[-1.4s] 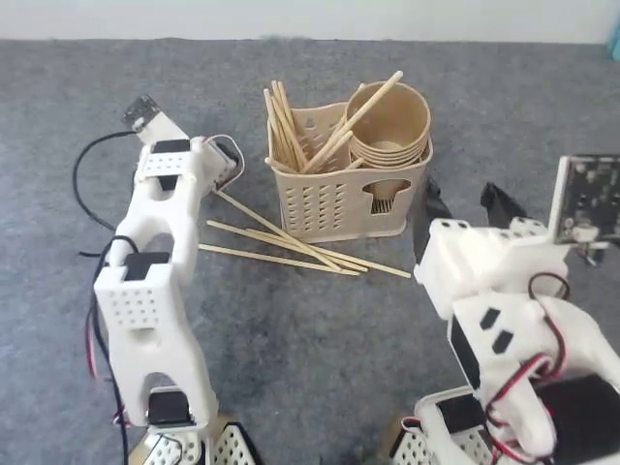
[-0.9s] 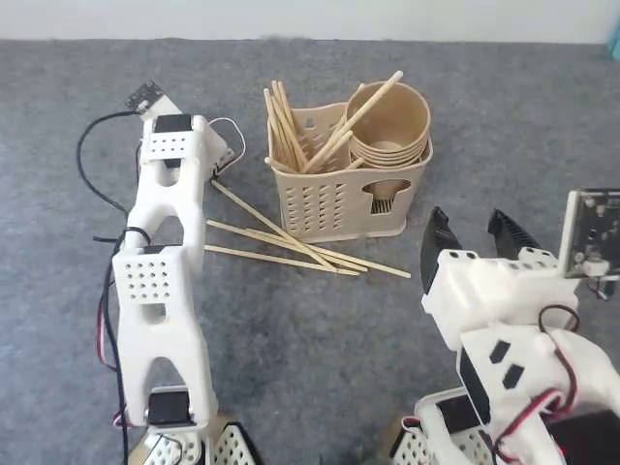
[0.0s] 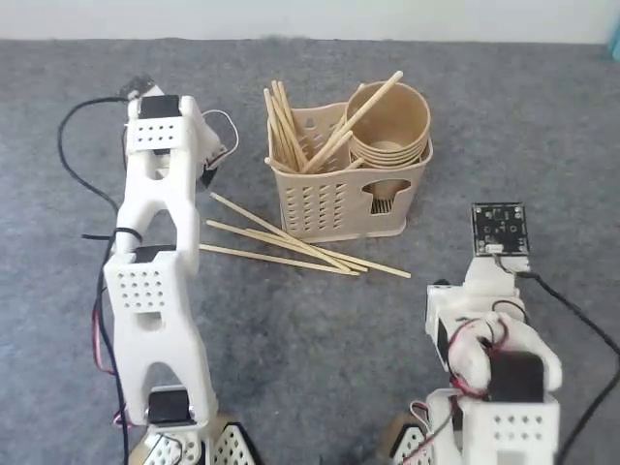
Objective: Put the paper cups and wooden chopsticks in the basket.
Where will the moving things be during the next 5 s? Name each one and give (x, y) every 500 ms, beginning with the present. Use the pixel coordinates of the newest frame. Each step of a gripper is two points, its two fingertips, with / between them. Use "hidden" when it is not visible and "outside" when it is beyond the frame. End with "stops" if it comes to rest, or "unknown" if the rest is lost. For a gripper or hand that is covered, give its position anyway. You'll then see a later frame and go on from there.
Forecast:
wooden chopstick: (279, 232) (275, 242) (271, 251) (267, 260) (207, 184) (147, 108) (220, 67) (271, 84) (282, 102) (287, 118) (293, 134)
wooden chopstick: (351, 123) (351, 123) (351, 123) (351, 123) (351, 123) (351, 123) (351, 123) (351, 123) (346, 121) (341, 119) (335, 116)
left gripper: (182, 201)/(206, 186) (194, 207)/(214, 196) (207, 214)/(222, 207) (219, 221)/(230, 217) (150, 138)/(163, 133) (80, 54)/(96, 49) (144, 6)/(160, 4) (226, 0)/(243, 0) (224, 68)/(246, 60) (203, 152)/(230, 134) (182, 236)/(215, 208)
right gripper: (439, 283)/(451, 283) (440, 292)/(451, 292) (441, 300)/(451, 300) (442, 309)/(450, 309) stops

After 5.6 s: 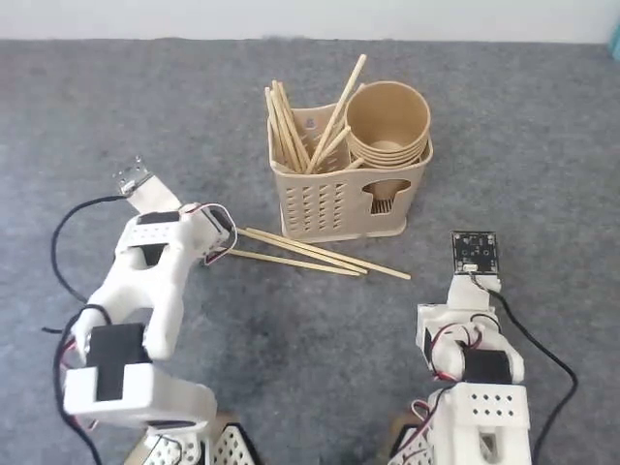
wooden chopstick: (276, 260) (270, 271) (248, 306) (232, 283) (192, 202) (173, 87) (197, 51) (233, 65) (269, 80) (293, 54) (295, 87)
wooden chopstick: (335, 116) (335, 116) (335, 116) (335, 116) (335, 116) (335, 116) (335, 116) (334, 117) (334, 117) (329, 124) (313, 135)
left gripper: (199, 262)/(221, 238) (204, 255)/(214, 245) (200, 249)/(207, 243) (180, 214)/(188, 209) (117, 126)/(128, 122) (75, 31)/(91, 29) (108, 0)/(124, 0) (168, 0)/(183, 0) (227, 0)/(242, 0) (240, 0)/(256, 0) (273, 2)/(286, 2)

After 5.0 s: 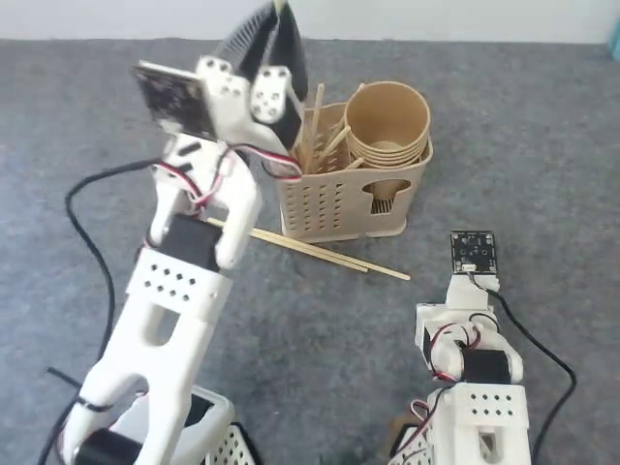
wooden chopstick: (295, 87) (296, 141) stops
wooden chopstick: (288, 245) (288, 245) (288, 245) (288, 245) (288, 245) (288, 245) (286, 250) (283, 258) stops
wooden chopstick: (328, 253) (328, 253) (328, 253) (328, 253) (328, 253) (328, 253) (327, 266) (329, 287) (322, 211) (344, 243) (330, 266)
left gripper: (273, 2)/(286, 2) (270, 53)/(330, 62) (165, 174)/(245, 162) (135, 232)/(214, 211) (142, 236)/(217, 215) (143, 232)/(216, 210) (146, 236)/(218, 214) stops
right gripper: (440, 310)/(449, 310) (440, 310)/(449, 310) (434, 314)/(443, 309) (402, 310)/(421, 294) (381, 293)/(404, 273) (381, 289)/(401, 269) (386, 298)/(393, 290) (393, 326)/(400, 319) (390, 274)/(398, 267) (388, 310)/(396, 304) (391, 321)/(398, 314)

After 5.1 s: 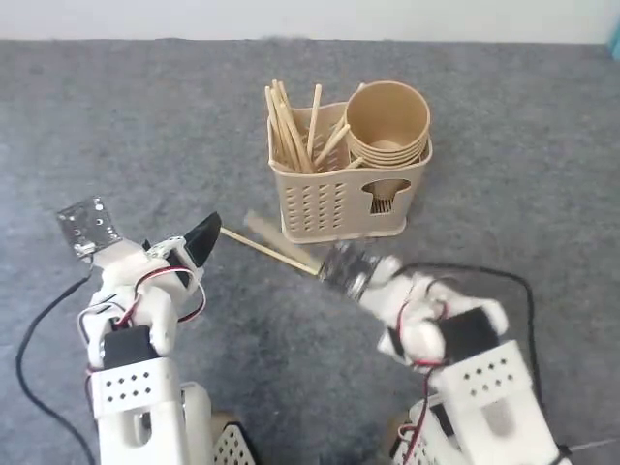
wooden chopstick: (283, 258) (283, 258) (283, 258) (283, 258) (274, 263) (253, 275) (211, 270) (172, 263) stops
wooden chopstick: (325, 270) (342, 301) (355, 313) (355, 313) (354, 316) (352, 322) (355, 326) (358, 329) (358, 329) (363, 319) (368, 241)
left gripper: (147, 238)/(217, 212) (152, 237)/(223, 212) (184, 238)/(245, 209) (204, 241)/(248, 217) (205, 232)/(223, 220) (198, 229)/(207, 221) (156, 224)/(164, 217) (116, 220)/(124, 213) (116, 222)/(124, 215) (117, 220)/(125, 213) (120, 215)/(128, 208)
right gripper: (392, 323)/(399, 315) (405, 344)/(412, 336) (413, 346)/(424, 335) (413, 350)/(430, 331) (399, 346)/(418, 326) (365, 336)/(386, 314) (320, 321)/(340, 299) (282, 307)/(299, 288) (285, 299)/(293, 289) (284, 271)/(291, 264) (297, 172)/(306, 165)

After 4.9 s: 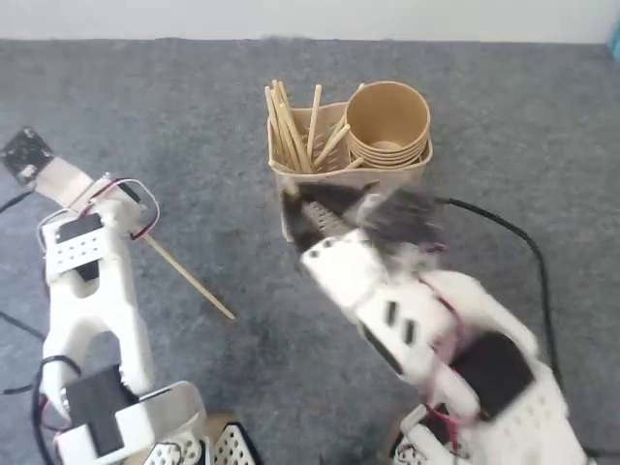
wooden chopstick: (172, 263) (176, 264) (180, 265) (180, 265) (180, 265) (154, 232) (114, 201) (145, 120) (226, 37) (286, 92) (304, 143)
wooden chopstick: (368, 260) (368, 166) (367, 73) (329, 159) (342, 170) stops
wooden chopstick: (312, 136) (312, 136) (312, 136) (300, 139) (293, 141) stops
left gripper: (119, 217)/(127, 210) (123, 207)/(131, 201) (127, 198)/(136, 191) (127, 198)/(136, 191) (127, 198)/(136, 191) (89, 165)/(99, 157) (42, 140)/(53, 132) (68, 75)/(82, 71) (155, 0)/(171, 0) (256, 4)/(283, 8) (284, 22)/(362, 47)
right gripper: (285, 191)/(294, 183) (344, 96)/(356, 93) (403, 2)/(418, 3) (375, 23)/(425, 20) (411, 125)/(452, 117) (432, 203)/(453, 202) (434, 260)/(446, 261) (426, 285)/(436, 286) (420, 296)/(430, 296) stops

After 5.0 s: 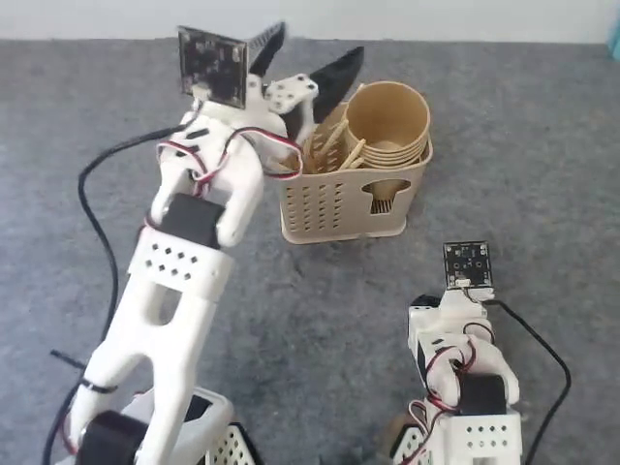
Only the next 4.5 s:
left gripper: (284, 22)/(362, 47) (214, 104)/(306, 129) (181, 203)/(191, 203) (143, 228)/(151, 228) (168, 261)/(176, 260) (169, 290)/(177, 289) (165, 298)/(173, 297) stops
right gripper: (419, 296)/(429, 296) (419, 296)/(429, 296) (419, 296)/(429, 296) (423, 300)/(432, 300) (429, 305)/(438, 305) (433, 309)/(442, 309) (433, 318)/(442, 318) stops

